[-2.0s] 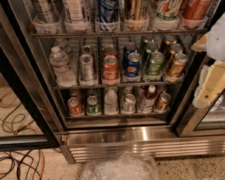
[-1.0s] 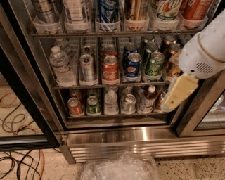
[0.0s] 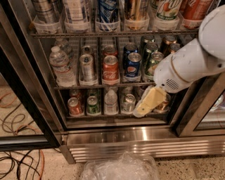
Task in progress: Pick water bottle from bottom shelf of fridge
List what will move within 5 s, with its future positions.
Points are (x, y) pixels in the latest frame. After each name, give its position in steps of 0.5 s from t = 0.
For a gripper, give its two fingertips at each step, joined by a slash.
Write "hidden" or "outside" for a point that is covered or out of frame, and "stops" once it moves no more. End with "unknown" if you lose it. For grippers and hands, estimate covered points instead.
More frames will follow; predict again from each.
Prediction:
robot gripper: (136, 115)/(149, 70) (113, 128)/(134, 90) (92, 143)/(122, 112) (91, 140)/(123, 109) (85, 139)/(121, 108) (78, 143)/(116, 118) (78, 146)/(120, 127) (80, 139)/(121, 122) (79, 136)/(119, 122) (77, 134)/(115, 124) (75, 132)/(111, 126)

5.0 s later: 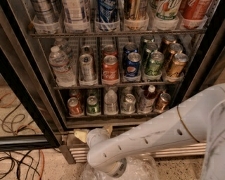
robot gripper: (75, 132)/(111, 126) (77, 128)/(114, 124) (80, 125)/(116, 121) (84, 121)/(119, 120) (86, 119)/(122, 120) (90, 118)/(122, 119) (94, 117)/(123, 120) (95, 116)/(123, 119) (96, 114)/(123, 117) (98, 110)/(124, 115) (99, 107)/(126, 113)

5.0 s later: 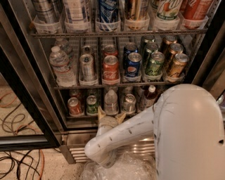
robot gripper: (99, 107)/(126, 113) (101, 105)/(126, 111) (103, 103)/(127, 108) (104, 103)/(124, 107) (106, 103)/(120, 105) stops

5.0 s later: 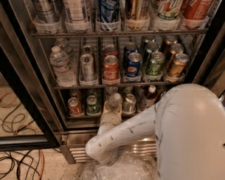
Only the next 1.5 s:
clear water bottle: (115, 103) (116, 108) (116, 113) (117, 116)
robot gripper: (107, 102)/(121, 105) (107, 108)/(123, 110) (107, 113)/(124, 116) (107, 117)/(125, 119)

